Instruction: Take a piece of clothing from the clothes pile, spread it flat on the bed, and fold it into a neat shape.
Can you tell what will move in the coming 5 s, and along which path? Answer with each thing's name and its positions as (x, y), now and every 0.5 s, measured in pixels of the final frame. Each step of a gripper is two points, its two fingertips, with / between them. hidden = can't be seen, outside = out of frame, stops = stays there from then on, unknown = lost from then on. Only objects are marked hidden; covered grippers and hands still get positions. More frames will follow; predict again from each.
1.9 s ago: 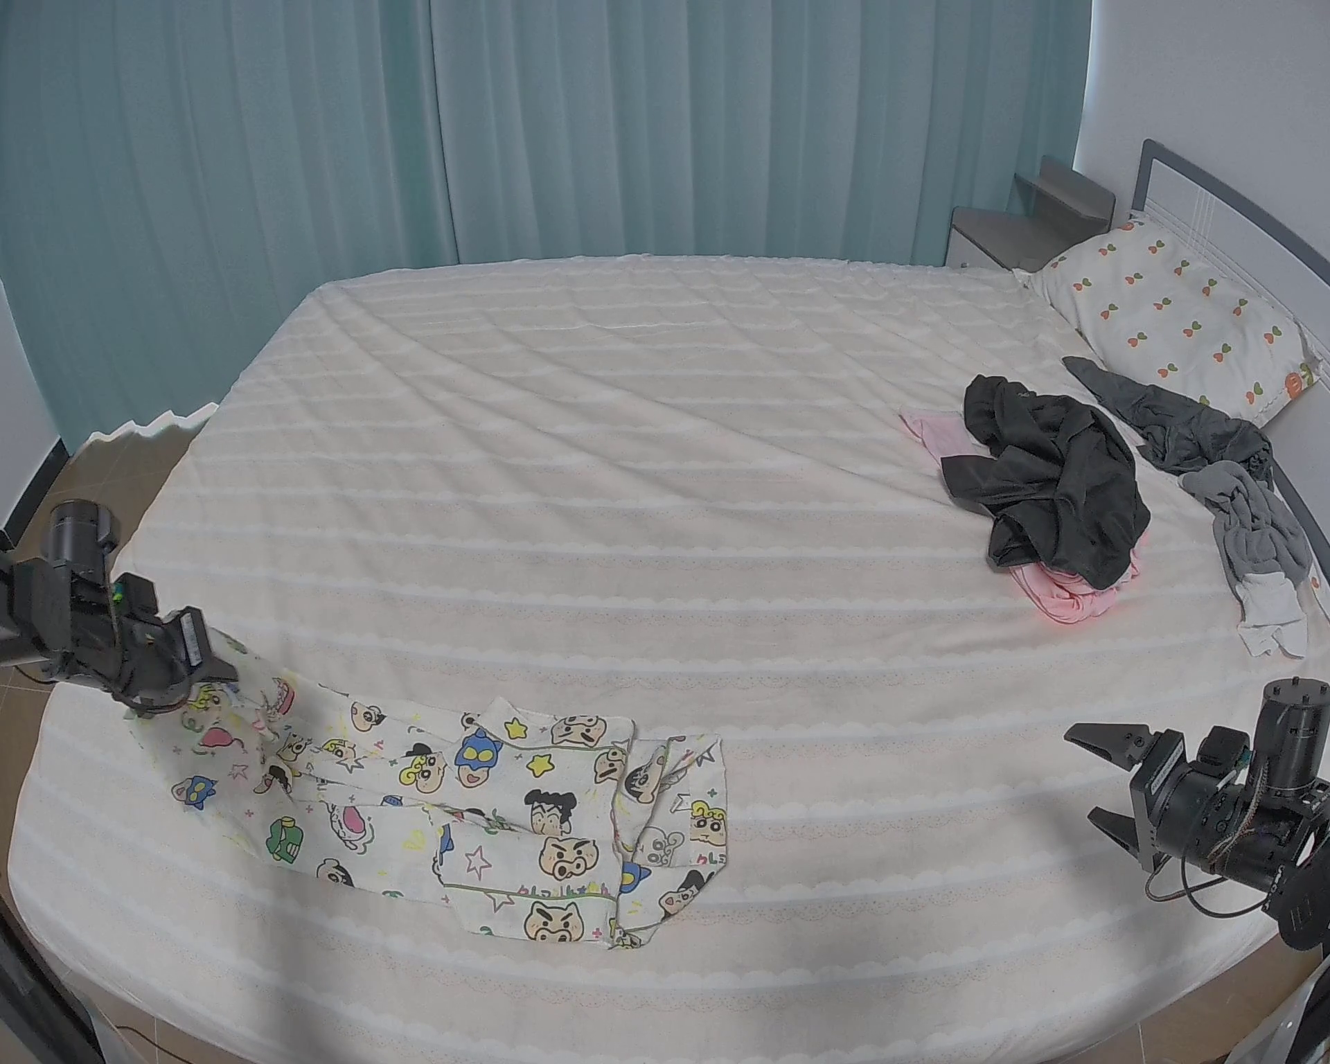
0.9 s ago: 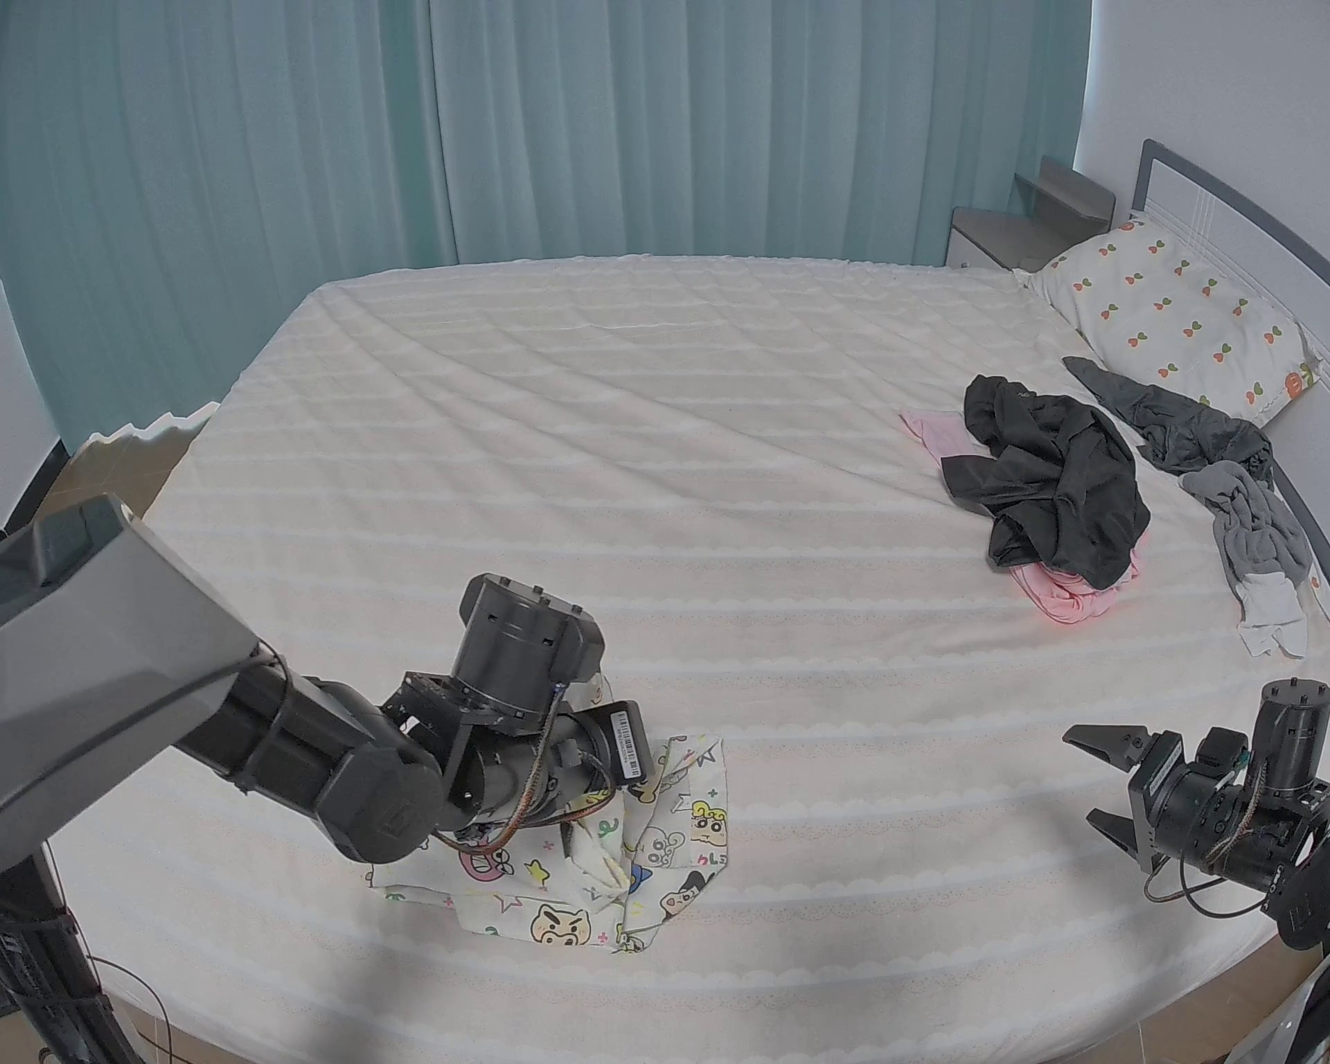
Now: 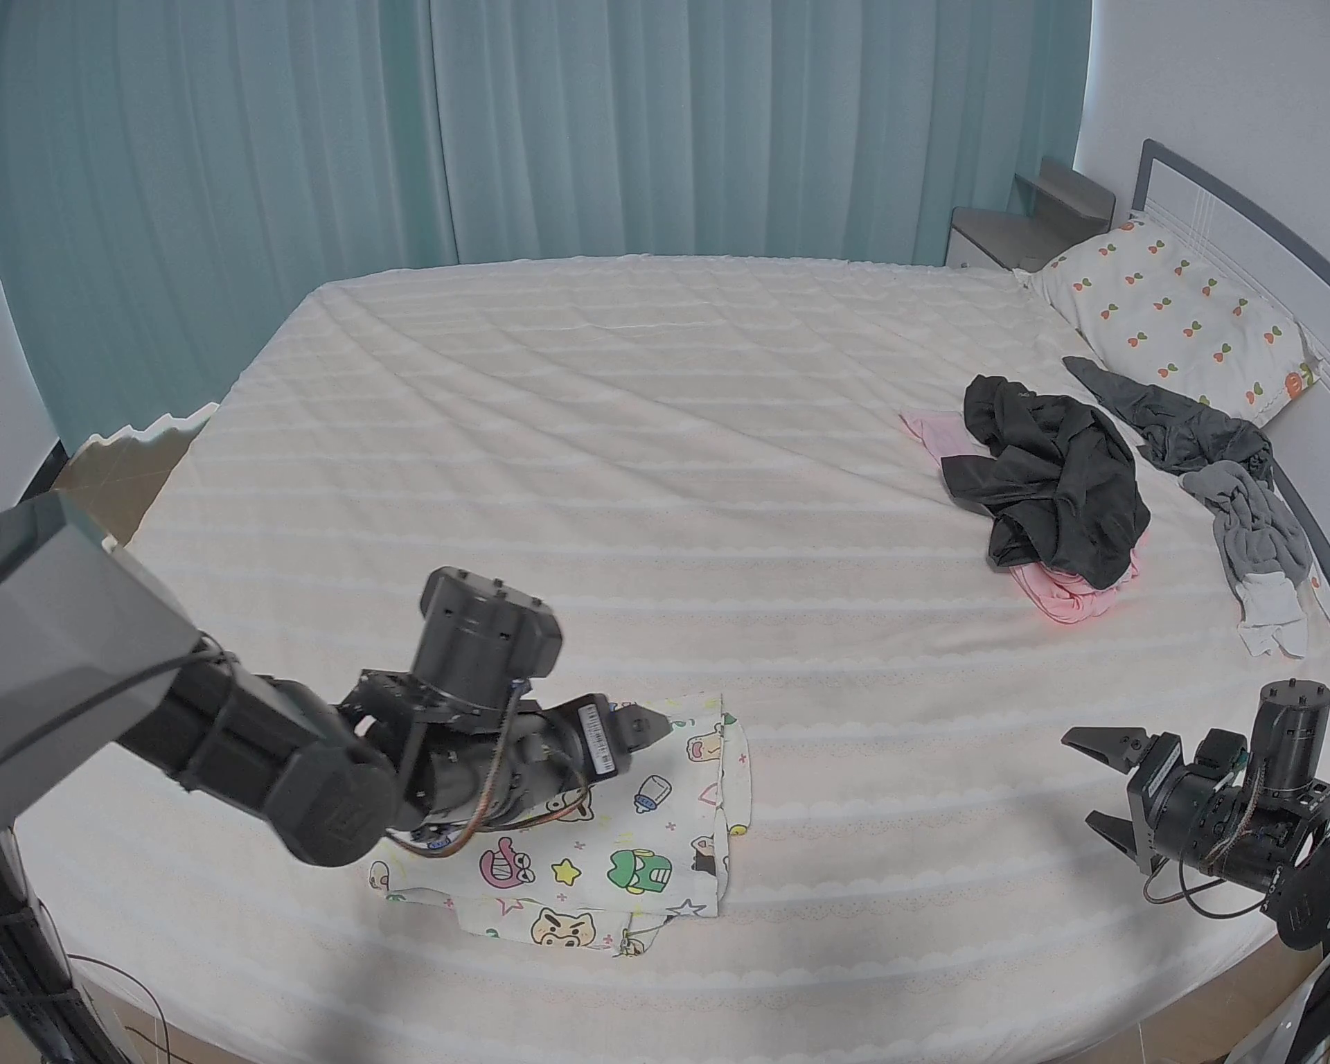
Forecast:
white cartoon-print garment: (561, 823) (561, 802) (565, 765) (605, 767) (686, 769) (709, 779) (714, 784) (718, 787) stops
robot's left gripper: (550, 765)/(659, 729) (485, 806)/(570, 740) (473, 813)/(555, 746) (461, 813)/(543, 745) (467, 799)/(545, 730) (467, 808)/(543, 741) (467, 810)/(543, 745) (462, 815)/(541, 753) (461, 818)/(540, 757) (464, 815)/(541, 753) (487, 836)/(555, 771)
robot's right gripper: (1068, 738)/(1090, 816) (1058, 749)/(1082, 826) (1032, 764)/(1060, 837) (900, 743)/(957, 788) (813, 788)/(884, 809) (808, 817)/(880, 833) (829, 844)/(840, 844) (857, 856)/(861, 856) (871, 884)/(874, 883) (849, 894)/(914, 879) (870, 751)/(936, 759)

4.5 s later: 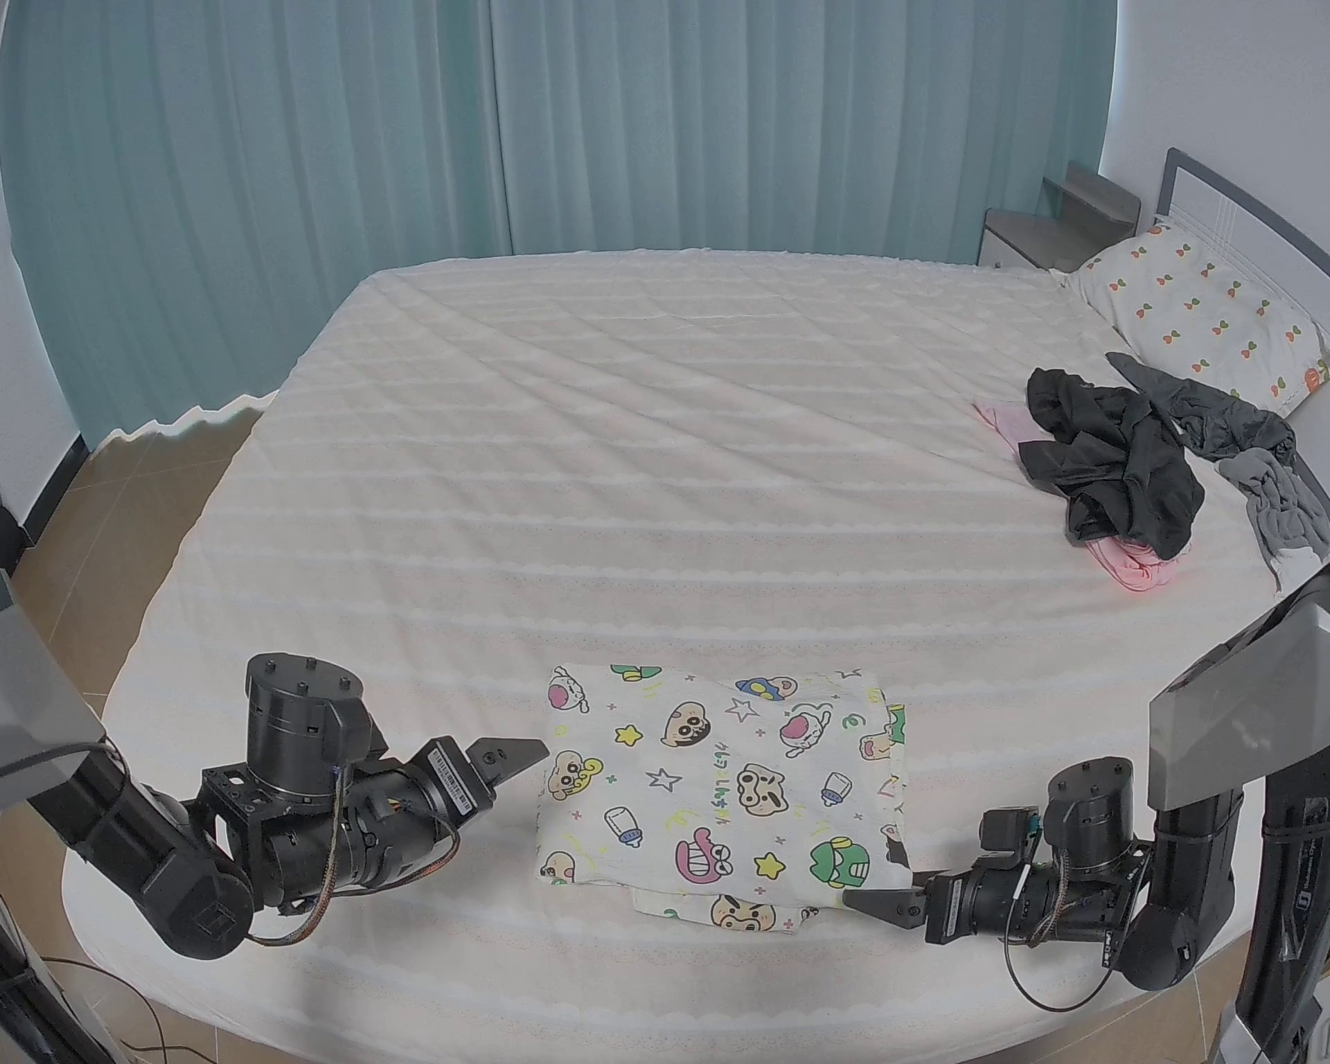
robot's left gripper: (464, 815)/(541, 753) (487, 836)/(555, 771) (493, 821)/(558, 756) (494, 820)/(558, 756) (491, 824)/(556, 762) (490, 826)/(555, 763) (486, 815)/(554, 759) (515, 779)/(585, 742) (540, 781)/(609, 747) (557, 781)/(626, 749) (601, 786)/(638, 769)
robot's right gripper: (849, 894)/(914, 879) (870, 751)/(936, 759) (846, 646)/(909, 672) (807, 678)/(873, 701) (839, 687)/(843, 688) (855, 672)/(861, 675) (858, 693)/(925, 721) (826, 758)/(897, 777) (815, 775)/(888, 793) (821, 783)/(894, 801) (783, 799)/(837, 813)

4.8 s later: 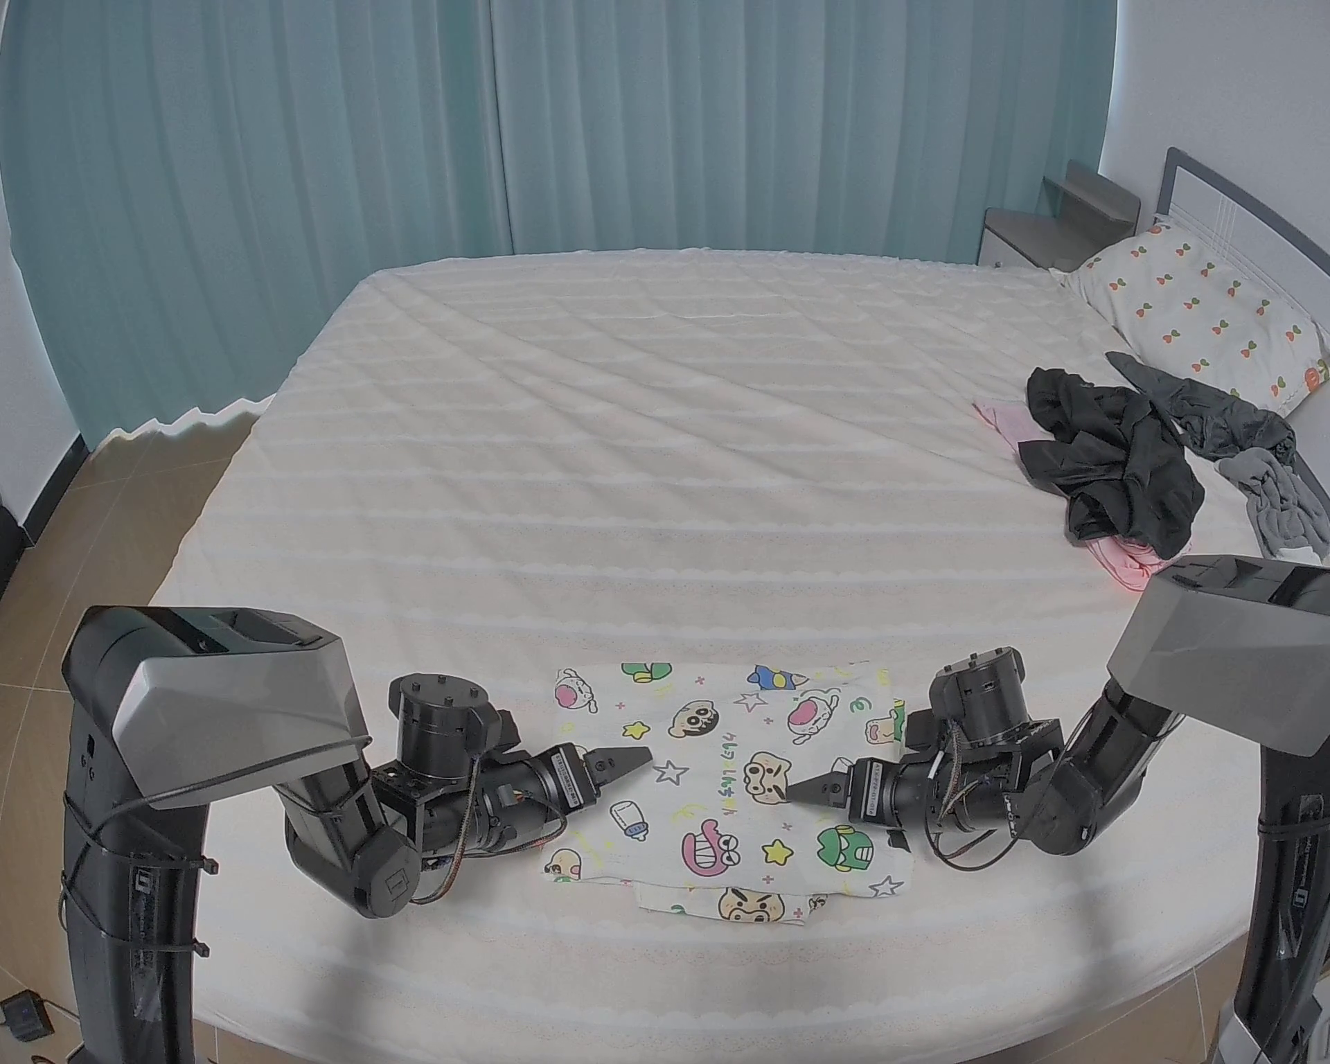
white cartoon-print garment: (727, 788) (730, 783) (733, 779) (737, 776) (742, 773) (748, 770) (747, 784) (741, 808) (736, 823) (731, 824) (726, 828)
robot's left gripper: (573, 786)/(644, 754) (615, 782)/(621, 779) (620, 755)/(626, 752) (635, 744)/(641, 741) (635, 738)/(641, 734) (642, 742)/(648, 739) (638, 752)/(644, 749) (621, 788)/(627, 784) (568, 836)/(651, 809) (564, 881)/(645, 860) (599, 877)/(604, 875)
robot's right gripper: (789, 794)/(865, 809) (789, 794)/(794, 796) (792, 758)/(797, 761) (811, 752)/(815, 754) (830, 730)/(834, 733) (837, 722)/(841, 725) (835, 753)/(839, 754) (827, 800)/(831, 801) (797, 834)/(864, 836) (787, 885)/(861, 878) (824, 889)/(828, 888)

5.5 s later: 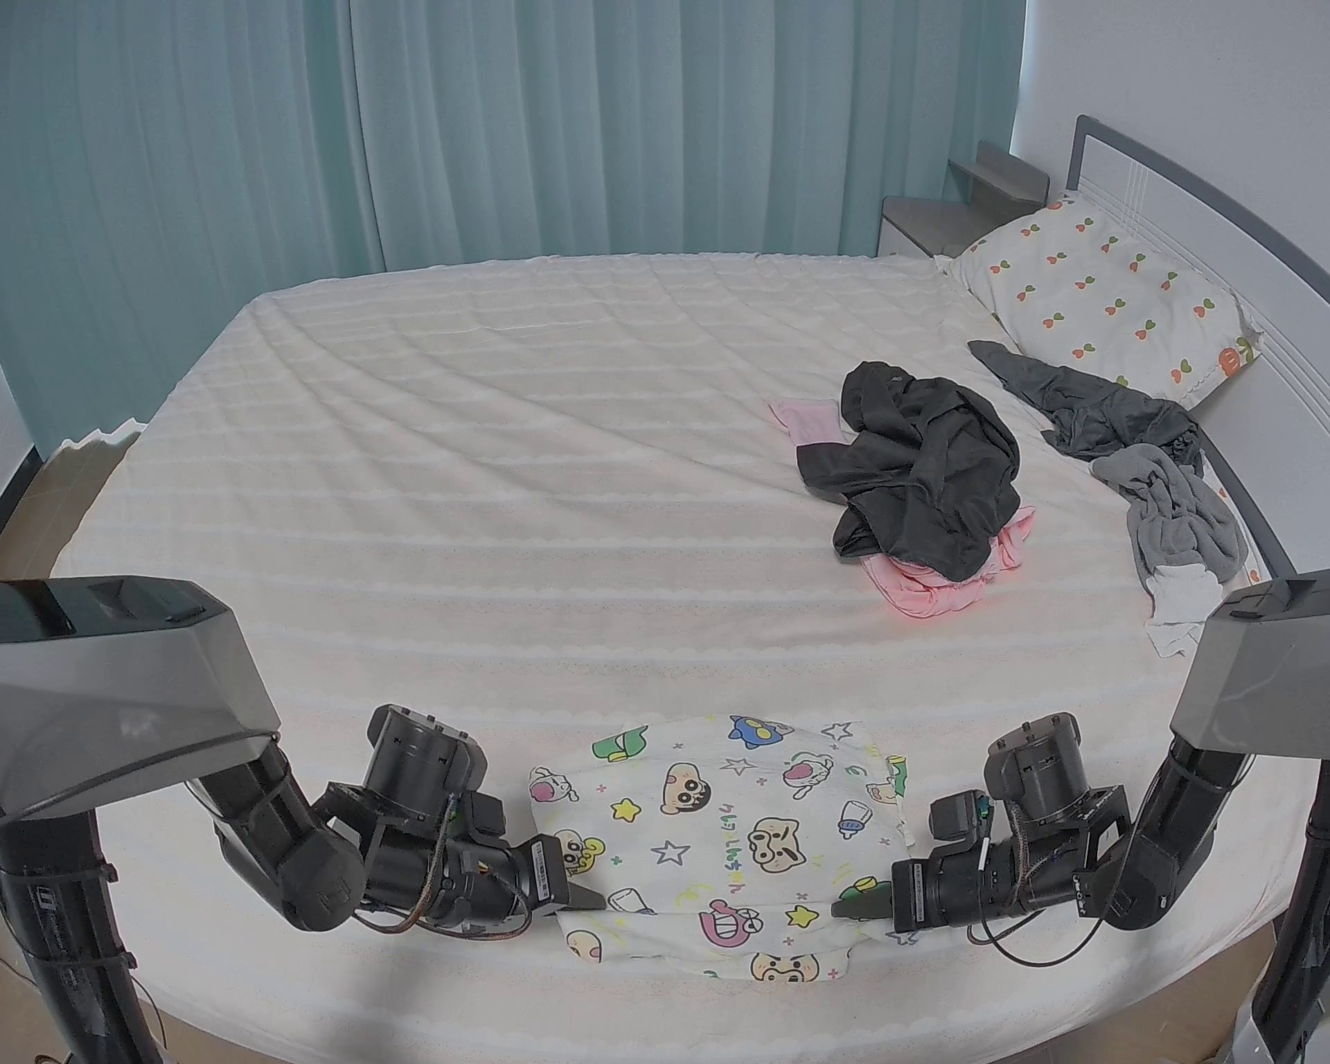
robot's left gripper: (592, 903)/(596, 901) (546, 902)/(631, 877) (517, 837)/(598, 803) (529, 817)/(602, 760) (555, 800)/(595, 766) (564, 724)/(567, 721) (537, 742)/(565, 717) (468, 728)/(537, 672) (351, 631)/(424, 562) (124, 675)/(192, 631) outside/(20, 764)
robot's right gripper: (838, 907)/(842, 907) (817, 911)/(888, 899) (887, 797)/(954, 797) (884, 763)/(947, 772) (881, 767)/(943, 775) (878, 769)/(941, 777) (878, 768)/(940, 776) (911, 693)/(976, 705) (1074, 614)/(1128, 626) (1245, 752)/(1286, 707) (1286, 871)/outside

